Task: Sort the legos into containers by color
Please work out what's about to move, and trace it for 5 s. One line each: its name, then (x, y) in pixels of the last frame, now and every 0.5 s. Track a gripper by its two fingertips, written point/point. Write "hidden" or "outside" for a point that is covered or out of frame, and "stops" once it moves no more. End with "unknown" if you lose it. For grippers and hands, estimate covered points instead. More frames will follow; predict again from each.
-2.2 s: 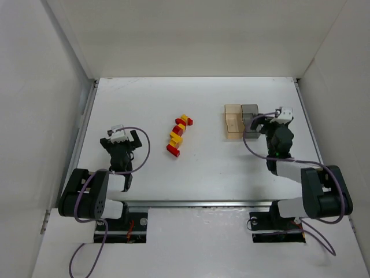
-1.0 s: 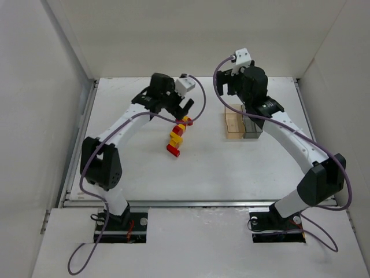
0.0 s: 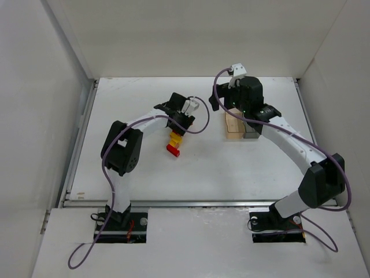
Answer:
small red lego brick: hidden (191, 120) (196, 110) (202, 103) (200, 102) (197, 101) (200, 101) (202, 103) (205, 103) (212, 105) (212, 107)
yellow lego brick with black stripes: hidden hidden (191, 111) (196, 104) (195, 104) (192, 104) (194, 102) (196, 104) (199, 104) (206, 105) (206, 107)
long curved red lego brick: hidden hidden hidden (192, 109) (191, 108) (186, 109) hidden hidden hidden (201, 106) (201, 108)
long yellow lego brick: (176, 137) (176, 136) (176, 131) (177, 128) (175, 127) (170, 124) (173, 123) (175, 124) (173, 128) (166, 140) (160, 151)
rounded yellow lego brick with orange print: (175, 143) (174, 142) (173, 136) (174, 133) (172, 132) (166, 128) (168, 125) (170, 126) (167, 130) (161, 142) (155, 155)
long red lego brick: (173, 151) (172, 148) (169, 143) (170, 140) (167, 138) (161, 134) (162, 130) (164, 132) (163, 136) (156, 147) (149, 160)
robot's left gripper: (176, 127)/(184, 133) (178, 129)/(182, 133) (181, 114)/(184, 118) (189, 115)/(191, 120) (188, 114)/(190, 118) (180, 111)/(182, 117) (185, 109)/(187, 116) (185, 109)/(187, 116) (182, 112)/(184, 119) (174, 129)/(176, 134) (169, 134)/(174, 150)
robot's right gripper: (209, 99)/(228, 93) (210, 101)/(228, 95) (214, 102)/(229, 94) (201, 110)/(212, 101) (200, 114)/(213, 103) (208, 105)/(214, 98) (200, 106)/(203, 100) (199, 103)/(201, 102) (205, 103)/(207, 103) (210, 104)/(212, 105) (210, 106)/(212, 107)

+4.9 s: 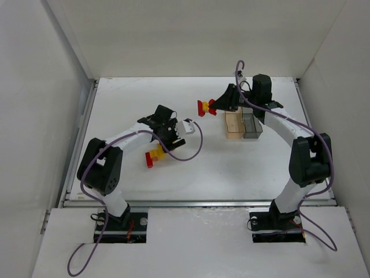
small red lego brick: (212, 107) (212, 106) (210, 103) hidden hidden hidden (215, 102) (231, 110) (233, 122) stops
yellow lego brick with black stripes: (206, 107) (206, 106) (203, 103) hidden hidden hidden hidden hidden (192, 111) (191, 97) (192, 87)
long curved red lego brick: (201, 108) (201, 108) (199, 104) hidden (200, 112) (195, 118) (187, 123) (186, 121) (187, 117) (189, 103) (191, 95)
robot's left gripper: (169, 136)/(173, 148) (158, 90)/(171, 110) (188, 96)/(194, 119) (195, 103)/(198, 121) (194, 105)/(197, 117) (194, 107)/(196, 114) (190, 114)/(192, 120) (187, 110)/(190, 116) (187, 107)/(191, 112) (183, 96)/(189, 98) (186, 86)/(191, 87)
robot's right gripper: (210, 106)/(212, 107) (210, 107)/(213, 108) (203, 103)/(206, 103) (198, 107)/(201, 107) (196, 108)/(199, 108) (197, 108)/(200, 108) (214, 98)/(218, 100) (229, 109)/(234, 111) (228, 115)/(241, 118) (209, 100)/(222, 98) (191, 98)/(202, 97)

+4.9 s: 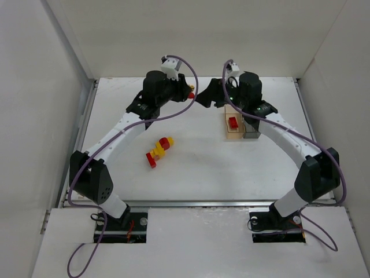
yellow lego brick with black stripes: (191, 88) (192, 85) (193, 84) (193, 83) (193, 84) (193, 83) (193, 80) (190, 84) (190, 87) (194, 100) (197, 101)
long curved red lego brick: (190, 96) (193, 93) (194, 91) (194, 90) (194, 91) (193, 95) (189, 107) (232, 112) (232, 120) (234, 118) (234, 118)
robot's left gripper: (185, 87)/(191, 88) (187, 84)/(193, 86) (188, 84)/(194, 85) (188, 83)/(194, 84) (189, 83)/(195, 84) (186, 84)/(192, 85) (187, 78)/(193, 80) (183, 83)/(189, 84) (184, 85)/(190, 87) (189, 97)/(194, 102) (197, 97)/(200, 104)
robot's right gripper: (194, 98)/(204, 96) (188, 97)/(197, 96) (187, 95)/(194, 95) (190, 93)/(195, 93) (191, 92)/(195, 92) (188, 96)/(192, 95) (187, 109)/(192, 108) (232, 112)/(239, 114) (230, 117)/(243, 121) (222, 93)/(235, 95) (203, 102)/(209, 101)

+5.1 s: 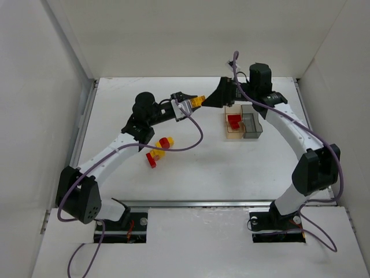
yellow lego brick with black stripes: (198, 101) (198, 103) (211, 101) (245, 109) (253, 122) (248, 126) stops
small yellow lego brick: (170, 141) (170, 141) (170, 141) (170, 141) (170, 141) hidden (170, 141) hidden (173, 136) (179, 127) (188, 113)
rounded red lego brick: (164, 144) (164, 144) (164, 144) (164, 144) (164, 144) (164, 144) hidden hidden (169, 139) (175, 131) (184, 118)
long yellow lego brick: (160, 149) (160, 149) (160, 149) (160, 149) (160, 149) (160, 149) (160, 149) (160, 149) (163, 147) (169, 137) (178, 126)
rounded yellow lego brick with orange print: (156, 155) (156, 155) (156, 155) (156, 155) (156, 155) (156, 155) (156, 155) (156, 154) (159, 151) (165, 141) (173, 131)
long red lego brick: (151, 160) (151, 160) (151, 160) (151, 160) (151, 160) (151, 160) (151, 160) (152, 160) (155, 157) (161, 148) (168, 137)
robot's left gripper: (198, 97)/(200, 105) (200, 98)/(202, 105) (192, 87)/(203, 111) (180, 98)/(194, 117) (167, 112)/(183, 127) (160, 123)/(173, 136) (157, 134)/(168, 149) (163, 137)/(167, 144) (165, 137)/(169, 142) (174, 121)/(177, 126) (185, 105)/(188, 112)
robot's right gripper: (202, 104)/(207, 102) (200, 101)/(201, 101) (210, 99)/(212, 99) (250, 107)/(254, 108) (254, 119)/(262, 120) (250, 115)/(262, 117) (231, 109)/(244, 109) (230, 109)/(243, 109) (225, 110)/(238, 110) (207, 111)/(222, 109) (195, 103)/(203, 99)

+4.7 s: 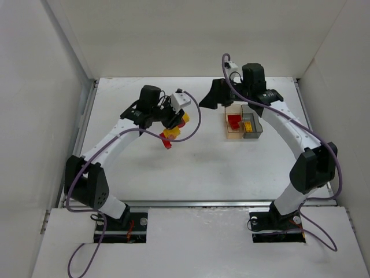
small yellow lego brick: (185, 118) (191, 109) (190, 107) (200, 106) (227, 108) (247, 119) (254, 128) (255, 130) hidden hidden hidden
rounded red lego brick: (180, 123) (187, 113) (186, 112) (185, 119) (184, 125) (183, 126) (184, 126) (188, 118) (190, 115) stops
long yellow lego brick: (175, 130) (181, 122) (181, 121) (180, 129) (179, 135) (179, 136) (179, 136) (182, 128) (184, 126) stops
rounded yellow lego brick with orange print: (170, 134) (176, 127) (177, 126) (176, 134) (174, 140) (174, 140) (175, 141) (178, 133) (181, 131) stops
long red lego brick: (165, 141) (171, 133) (172, 133) (171, 140) (170, 146) (170, 147) (171, 148) (174, 140) (177, 138) stops
robot's left gripper: (179, 115)/(182, 121) (186, 106)/(189, 113) (186, 105)/(189, 111) (185, 109)/(188, 115) (182, 120)/(185, 126) (182, 121)/(185, 127) (182, 121)/(185, 126) (188, 113)/(190, 118) (192, 111)/(194, 117) stops
robot's right gripper: (199, 104)/(210, 101) (190, 106)/(198, 103) (190, 109)/(193, 108) (192, 111)/(195, 111) (224, 104)/(229, 106) (248, 119)/(255, 120) (239, 119)/(255, 119) (206, 113)/(216, 102) (191, 123)/(197, 111) (190, 122)/(194, 112) (192, 125)/(197, 113)

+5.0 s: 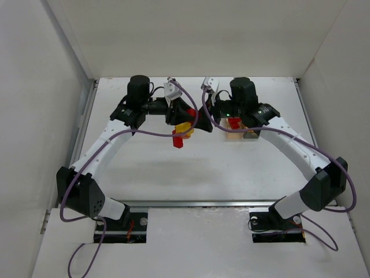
rounded red lego brick: (191, 115) (191, 116) (191, 115) (192, 108) (193, 107) (193, 107) (193, 106) (217, 106) hidden (234, 128) (234, 128)
long yellow lego brick: (186, 127) (185, 127) (186, 127) (184, 114) (183, 111) (184, 111) (183, 112) (185, 111) (186, 111) (186, 111) (191, 110)
rounded yellow lego brick with orange print: (183, 133) (182, 133) (182, 133) (178, 117) (177, 114) hidden (178, 117) (178, 117) (178, 118) (179, 118) (183, 117)
long red lego brick: (177, 139) (176, 139) (175, 138) (169, 124) hidden hidden (165, 119) (164, 120) (164, 120) (165, 121) (170, 120)
robot's left gripper: (194, 111)/(195, 117) (194, 112)/(195, 118) (192, 106)/(195, 124) (180, 99)/(190, 118) (178, 98)/(186, 116) (180, 102)/(185, 115) (182, 107)/(184, 113) (181, 108)/(184, 114) (181, 109)/(184, 115) (181, 109)/(184, 115) (188, 106)/(190, 113)
robot's right gripper: (192, 125)/(196, 113) (193, 123)/(195, 116) (193, 122)/(196, 116) (193, 111)/(199, 109) (191, 111)/(197, 110) (190, 111)/(196, 111) (189, 110)/(194, 109) (215, 104)/(221, 105) (230, 120)/(237, 121) (226, 123)/(243, 124) (207, 108)/(220, 100)

